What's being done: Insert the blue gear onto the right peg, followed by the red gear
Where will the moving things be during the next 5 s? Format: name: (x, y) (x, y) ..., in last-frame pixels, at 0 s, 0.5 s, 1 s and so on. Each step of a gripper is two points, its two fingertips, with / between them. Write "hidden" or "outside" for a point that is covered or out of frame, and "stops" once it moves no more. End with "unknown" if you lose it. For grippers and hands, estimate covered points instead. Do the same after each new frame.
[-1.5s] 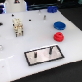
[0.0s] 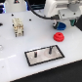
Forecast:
blue gear: (60, 26) (60, 26) (60, 26) (60, 26) (60, 26) (60, 26) (62, 26) (63, 24) (63, 25) (62, 25) (61, 26)
gripper: (53, 30)/(71, 28) (53, 29)/(71, 27) (52, 29)/(70, 27) (51, 29)/(68, 28) (50, 30)/(67, 28) (50, 31)/(68, 29) (53, 30)/(67, 29) (55, 29)/(67, 28) (55, 24)/(69, 23) (52, 23)/(67, 22) (49, 28)/(66, 26)

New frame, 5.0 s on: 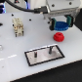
blue gear: (61, 26) (60, 35) (59, 44) (58, 46) (57, 46) (56, 47) (55, 45) (53, 45) (52, 48) (51, 51) (51, 52)
gripper: (49, 28)/(66, 26) (46, 38)/(65, 36) (45, 50)/(65, 48) (43, 54)/(62, 52) (42, 52)/(62, 49) (41, 53)/(60, 50) (39, 48)/(59, 46) (36, 51)/(55, 49) (35, 55)/(54, 53) (35, 58)/(54, 56) (36, 58)/(55, 56)

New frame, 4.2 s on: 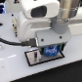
blue gear: (52, 49) (51, 52) stops
red gear: (59, 37) (59, 37) (59, 37) (59, 37) (59, 37) (59, 37) (59, 37) (59, 37) (61, 36) (64, 34) (68, 30)
gripper: (35, 56)/(54, 54) (35, 60)/(54, 58) (36, 54)/(59, 51) (38, 41)/(65, 38) (45, 35)/(69, 32) (49, 35)/(71, 33) (48, 43)/(68, 40) (48, 43)/(68, 41) (51, 43)/(65, 41) (57, 39)/(67, 37) (61, 32)/(72, 31)

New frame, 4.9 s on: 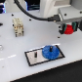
red gear: (69, 29) (65, 30) (59, 35) (55, 42) (54, 46) (53, 46) (54, 44) (54, 45) (53, 47) (52, 48) (51, 50)
gripper: (61, 33)/(72, 32) (58, 32)/(71, 31) (46, 37)/(60, 35) (43, 47)/(57, 45) (40, 52)/(53, 51) (40, 52)/(53, 51) (40, 49)/(54, 47) (41, 49)/(54, 48) (38, 54)/(52, 52) (38, 57)/(51, 55) (38, 57)/(51, 55)

